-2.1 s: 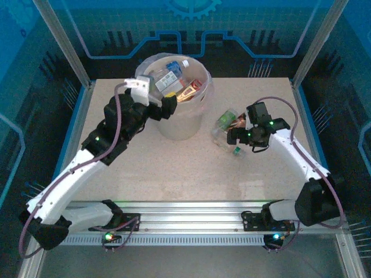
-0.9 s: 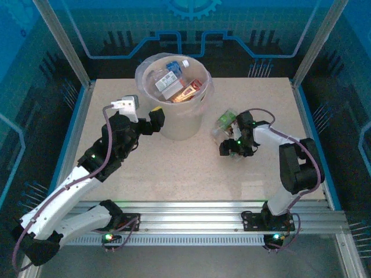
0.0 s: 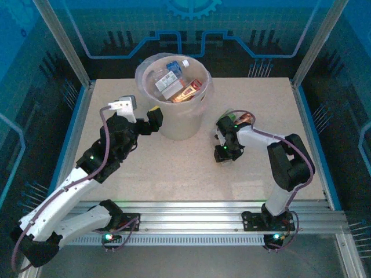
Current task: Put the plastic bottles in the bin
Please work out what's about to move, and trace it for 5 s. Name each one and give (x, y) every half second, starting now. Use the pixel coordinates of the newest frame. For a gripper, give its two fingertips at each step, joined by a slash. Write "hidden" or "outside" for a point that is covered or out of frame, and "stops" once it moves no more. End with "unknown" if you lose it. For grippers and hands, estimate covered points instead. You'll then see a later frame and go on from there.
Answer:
clear bottle with green neck band: (222, 144) (219, 134) (220, 124) (220, 120) (219, 119) (204, 81) (199, 54) (193, 69) (193, 75) (192, 73) (189, 54)
robot's left gripper: (133, 109)/(157, 108) (135, 109)/(158, 107) (179, 105)/(197, 109) (204, 107)/(220, 113) (214, 108)/(220, 110) (200, 73)/(207, 77) (193, 41)/(203, 47) (190, 58)/(199, 64) (192, 62)/(200, 68) (189, 60)/(198, 65) (182, 41)/(192, 45)
robot's right gripper: (219, 160)/(226, 159) (218, 149)/(225, 147) (217, 138)/(224, 135) (213, 138)/(220, 135) (212, 138)/(218, 134) (213, 137)/(233, 127) (223, 134)/(245, 127) (229, 132)/(252, 128) (233, 130)/(256, 129) stops

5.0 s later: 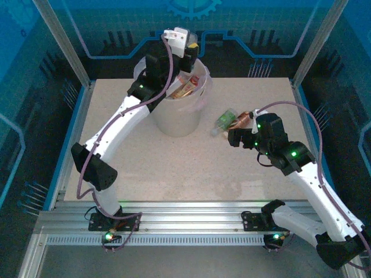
clear bottle with green neck band: (189, 54) (185, 56) (187, 64) (187, 67) (187, 69) (187, 71) (187, 72) stops
robot's left gripper: (182, 42)/(192, 45) (176, 45)/(186, 46) (180, 56)/(189, 57) (177, 60)/(195, 65) (165, 42)/(188, 45) (169, 51)/(189, 53) (168, 56)/(187, 59) (166, 69)/(185, 72) (164, 69)/(185, 72) (146, 64)/(170, 64) (139, 88)/(160, 85)
robot's right gripper: (233, 132)/(256, 132) (233, 134)/(255, 133) (232, 134)/(254, 134) (231, 135)/(253, 134) (230, 135)/(253, 134) (234, 134)/(256, 135) (240, 132)/(261, 136) (243, 131)/(263, 137) (240, 124)/(260, 132) (235, 121)/(253, 128) (235, 123)/(251, 130)

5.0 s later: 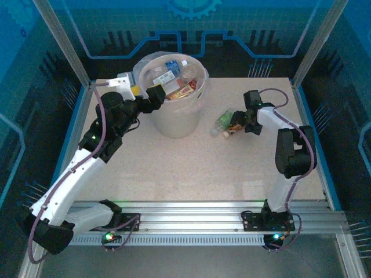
brown coffee bottle: (239, 125) (243, 123) (247, 124) (249, 122) (251, 113) (236, 107) (222, 105) (215, 106) (196, 89) (172, 67) (175, 74)
robot's left gripper: (139, 88)/(160, 85) (140, 87)/(160, 84) (141, 90)/(161, 87) (143, 94)/(162, 89) (149, 95)/(167, 91) (181, 95)/(198, 95) (206, 98)/(221, 103) (212, 100)/(219, 103) (199, 89)/(206, 90) (151, 44)/(160, 46) (168, 58)/(177, 63)
robot's right gripper: (235, 123)/(251, 130) (237, 123)/(252, 130) (240, 131)/(251, 136) (243, 135)/(249, 137) (248, 121)/(255, 124) (229, 117)/(235, 117) (216, 122)/(222, 119) (209, 123)/(214, 120) (204, 123)/(221, 113) (212, 122)/(230, 113) (215, 121)/(235, 113)

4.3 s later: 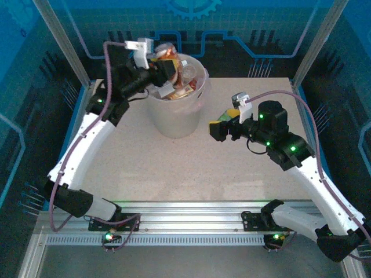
brown coffee bottle: (170, 65) (174, 71) (177, 77) (177, 84) (174, 90) stops
robot's left gripper: (167, 61)/(175, 62) (159, 51)/(168, 54) (177, 65)/(185, 71) (177, 75)/(184, 82) (173, 70)/(189, 89) (177, 64)/(195, 80) (178, 72)/(191, 81) (176, 78)/(188, 85) (170, 69)/(187, 77) (151, 71)/(176, 78) (146, 83)/(169, 87)
robot's right gripper: (210, 123)/(227, 112) (214, 122)/(233, 113) (216, 121)/(237, 112) (219, 122)/(240, 115) (219, 122)/(240, 115) (219, 122)/(240, 115) (224, 121)/(246, 117) (232, 119)/(253, 124) (225, 122)/(244, 128) (218, 122)/(237, 129) (217, 116)/(234, 123)

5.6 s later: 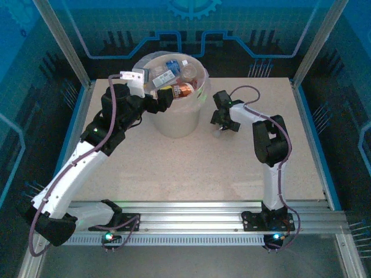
bottle with lime green label: (225, 122) (227, 123) (230, 115) (230, 108) (223, 107) (211, 100) (200, 92) (173, 65) (157, 54) (157, 61) (157, 69)
robot's left gripper: (146, 83)/(169, 87) (145, 90)/(168, 91) (145, 91)/(166, 92) (181, 97)/(196, 98) (208, 97)/(223, 101) (216, 100)/(227, 103) (211, 97)/(218, 100) (159, 44)/(169, 47) (150, 43)/(161, 47) (147, 50)/(157, 54) (148, 53)/(165, 62)
robot's right gripper: (218, 122)/(233, 127) (221, 126)/(231, 128) (226, 114)/(236, 117) (221, 113)/(231, 111) (215, 116)/(224, 113) (209, 118)/(218, 114) (204, 116)/(221, 108) (208, 114)/(227, 105) (211, 116)/(231, 108) (211, 118)/(232, 111) (212, 119)/(232, 112)

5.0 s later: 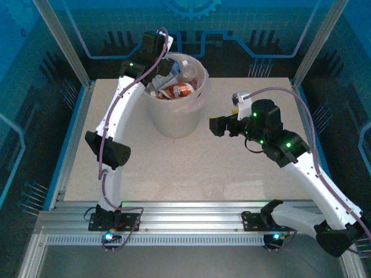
robot's left gripper: (148, 53)/(165, 62) (157, 53)/(175, 63) (146, 47)/(166, 52) (145, 53)/(161, 52) (159, 56)/(170, 57) (158, 55)/(176, 58) (154, 45)/(175, 49) (125, 55)/(150, 58) (110, 125)/(133, 121) (110, 141)/(132, 138) (114, 138)/(135, 136)
robot's right gripper: (212, 119)/(232, 112) (212, 119)/(232, 113) (212, 120)/(232, 113) (213, 119)/(234, 113) (213, 119)/(234, 114) (213, 119)/(234, 114) (216, 119)/(237, 114) (235, 120)/(260, 117) (249, 134)/(275, 133) (250, 144)/(274, 144) (251, 142)/(274, 143)

